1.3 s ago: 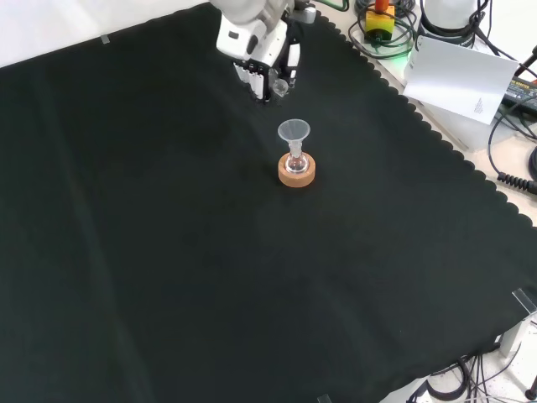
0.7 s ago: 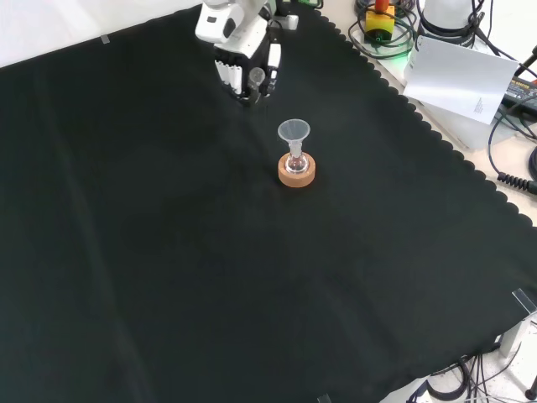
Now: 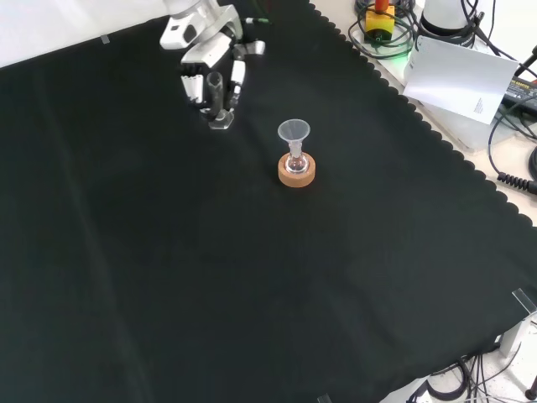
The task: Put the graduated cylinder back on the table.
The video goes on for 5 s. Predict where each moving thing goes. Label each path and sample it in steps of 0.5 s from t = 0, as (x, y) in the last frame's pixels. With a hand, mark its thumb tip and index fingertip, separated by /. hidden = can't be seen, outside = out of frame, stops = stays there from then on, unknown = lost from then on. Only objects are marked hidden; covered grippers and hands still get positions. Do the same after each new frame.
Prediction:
clear graduated cylinder: (217, 102) (191, 110) (183, 113) (174, 115) (171, 114) (169, 114) stops
white five-fingered robot hand: (230, 106)/(210, 113) (204, 113)/(183, 120) (195, 119)/(175, 125) (186, 124)/(166, 129) (182, 124)/(163, 129) (180, 123)/(159, 129) (178, 122)/(148, 127) (179, 118)/(134, 120) (178, 108)/(124, 103) (182, 83)/(126, 73) (185, 66)/(128, 53)

